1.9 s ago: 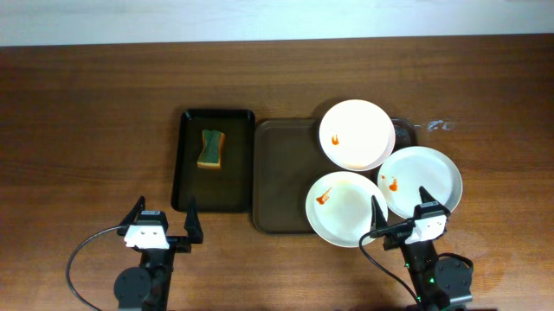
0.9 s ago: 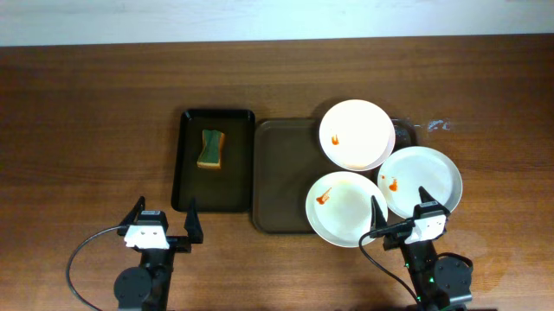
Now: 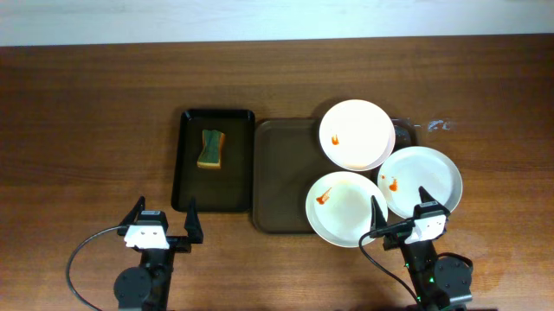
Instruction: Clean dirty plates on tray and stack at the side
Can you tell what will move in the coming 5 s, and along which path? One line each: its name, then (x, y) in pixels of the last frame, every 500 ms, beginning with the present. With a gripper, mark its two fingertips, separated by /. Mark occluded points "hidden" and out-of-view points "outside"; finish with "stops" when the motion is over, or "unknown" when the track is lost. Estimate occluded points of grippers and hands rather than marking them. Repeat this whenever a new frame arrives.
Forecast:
cream white plate: (346, 209) (346, 209) (346, 209) (346, 209) (346, 209) (346, 209) (336, 204) (325, 200) (314, 195) stops
robot's left gripper: (145, 198)/(191, 198) (145, 198)/(191, 198) (148, 197)/(194, 199) (138, 172)/(187, 169) (155, 145)/(199, 139) (162, 145)/(192, 141) (158, 146)/(197, 141) (171, 147)/(203, 143) (187, 154)/(219, 153) (186, 154)/(220, 153) (191, 155)/(224, 155)
robot's right gripper: (374, 198)/(418, 189) (374, 198)/(418, 189) (372, 199)/(415, 189) (372, 157)/(418, 150) (427, 159)/(458, 174) (377, 221)/(396, 229) (376, 234)/(378, 235) (359, 207)/(359, 207) (351, 195)/(351, 195) (347, 191)/(360, 192) (337, 190)/(370, 193)

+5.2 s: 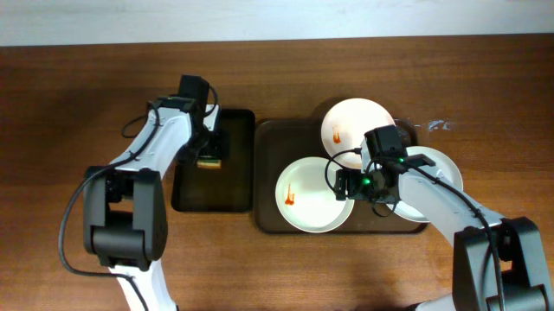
green and yellow sponge: (211, 149) (218, 160) (219, 155) (217, 153) stops
robot's left gripper: (199, 155)/(228, 155) (210, 163)/(230, 164) (211, 141)/(223, 142) (216, 136)/(220, 137) (201, 150)/(233, 153) (196, 164)/(231, 168) (219, 141)/(221, 141) (205, 158)/(233, 160) (209, 148)/(235, 150) (221, 156)/(221, 156) (220, 147)/(220, 147)
robot's right gripper: (336, 190)/(371, 193) (336, 190)/(371, 193) (336, 191)/(371, 193) (336, 191)/(371, 193) (336, 191)/(371, 193) (336, 190)/(371, 193) (336, 191)/(371, 193) (345, 194)/(363, 195) (355, 197)/(358, 197) stops

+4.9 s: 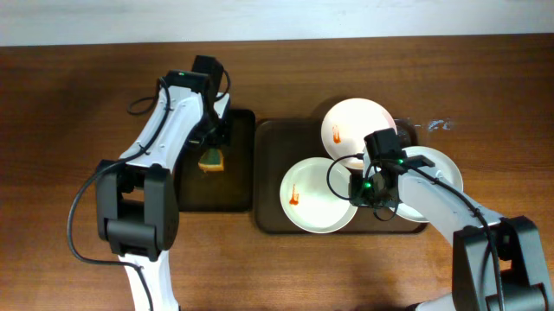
green and yellow sponge: (213, 155) (213, 150) (222, 142) (293, 160) (293, 179) (295, 183) (295, 183) (294, 184) (294, 187) (292, 196) (263, 178)
robot's left gripper: (218, 146)/(218, 146) (217, 161)/(217, 161) (225, 128)/(225, 128) (300, 148)/(300, 148) (303, 171)/(303, 171) (304, 172)/(304, 172) (291, 171)/(307, 177) (298, 176)/(299, 176) (296, 182)/(296, 182) (294, 195)/(294, 195) (310, 169)/(310, 169)
robot's right gripper: (354, 198)/(359, 198) (352, 198)/(361, 199) (350, 199)/(364, 201) (356, 198)/(368, 201) (360, 197)/(361, 197) (359, 199)/(360, 200) (350, 200)/(352, 200) (351, 200)/(351, 200) stops

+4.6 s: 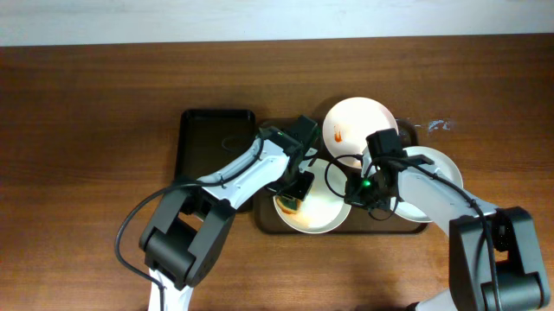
green and yellow sponge: (292, 199) (256, 172) (220, 146) (213, 141) stops
cream white plate: (313, 195) (313, 194) (313, 194) (322, 170) (341, 138) (356, 136) (489, 123) (486, 143) stops
pale pink plate: (360, 132) (360, 132) (360, 132) (361, 132) (362, 131) (362, 131) (362, 131) (362, 131) (355, 134) (348, 138) (327, 152)
robot's left gripper: (296, 198)/(296, 198) (306, 148)/(306, 148) (216, 131)/(216, 131) stops
robot's right gripper: (348, 201)/(348, 201) (347, 201)/(347, 201) (339, 195)/(349, 198) (348, 180)/(349, 180) (381, 134)/(381, 134) (355, 139)/(355, 139) (527, 160)/(527, 160) (493, 119)/(509, 129) (398, 118)/(416, 118) (381, 136)/(387, 137) (354, 173)/(358, 173)

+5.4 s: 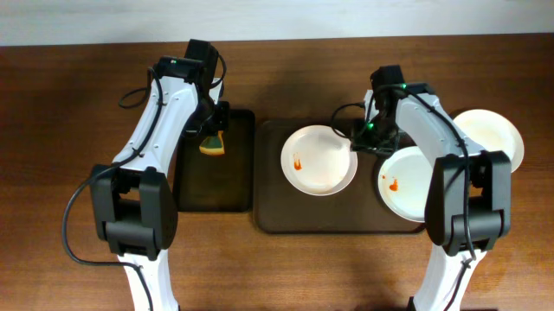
green and yellow sponge: (213, 143) (212, 142) (237, 144) (298, 116) (304, 137) (295, 149) (294, 153) (294, 155) (298, 158) (302, 144) (289, 121)
robot's left gripper: (216, 133)/(216, 133) (217, 132)/(217, 132) (233, 133)/(233, 133) (302, 113)/(302, 113) (304, 142)/(304, 142) (296, 145)/(296, 145) (298, 150)/(298, 150) (302, 150)/(302, 150) (303, 155)/(303, 155) (324, 162)/(324, 162) (269, 120)/(269, 120)
robot's right gripper: (351, 149)/(365, 151) (356, 163)/(356, 163) (353, 143)/(371, 145) (367, 147)/(385, 151) (359, 152)/(372, 154) (353, 155)/(365, 157) (355, 164)/(356, 164) stops

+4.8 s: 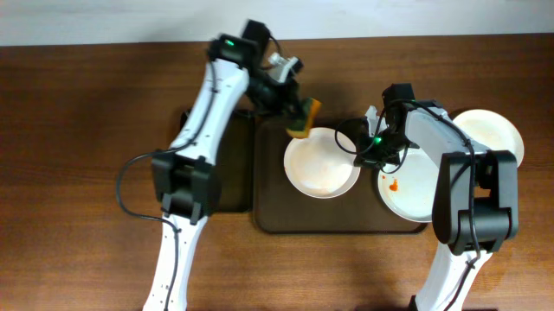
green and yellow sponge: (303, 117) (269, 127) (234, 136) (228, 137) stops
pale pink plate: (322, 162) (322, 162) (322, 162) (323, 146) (331, 117) (327, 116) (426, 113) (493, 123) (488, 145) stops
pale blue plate: (420, 184) (420, 184) (420, 184) (420, 184) (420, 184) (420, 184) (420, 184) (420, 184) (420, 184) (420, 184) (397, 173)
robot's left gripper: (304, 115)/(304, 115) (237, 125)/(237, 125) (203, 133)/(241, 135) stops
robot's right gripper: (355, 165)/(355, 165) (355, 165)/(356, 165) (350, 164)/(359, 166) (351, 157)/(351, 157) (371, 105)/(372, 105) (360, 105)/(360, 105) (436, 108)/(437, 109) (547, 153)/(550, 158) (488, 142)/(506, 157) (456, 183)/(471, 188) (455, 194)/(455, 194)

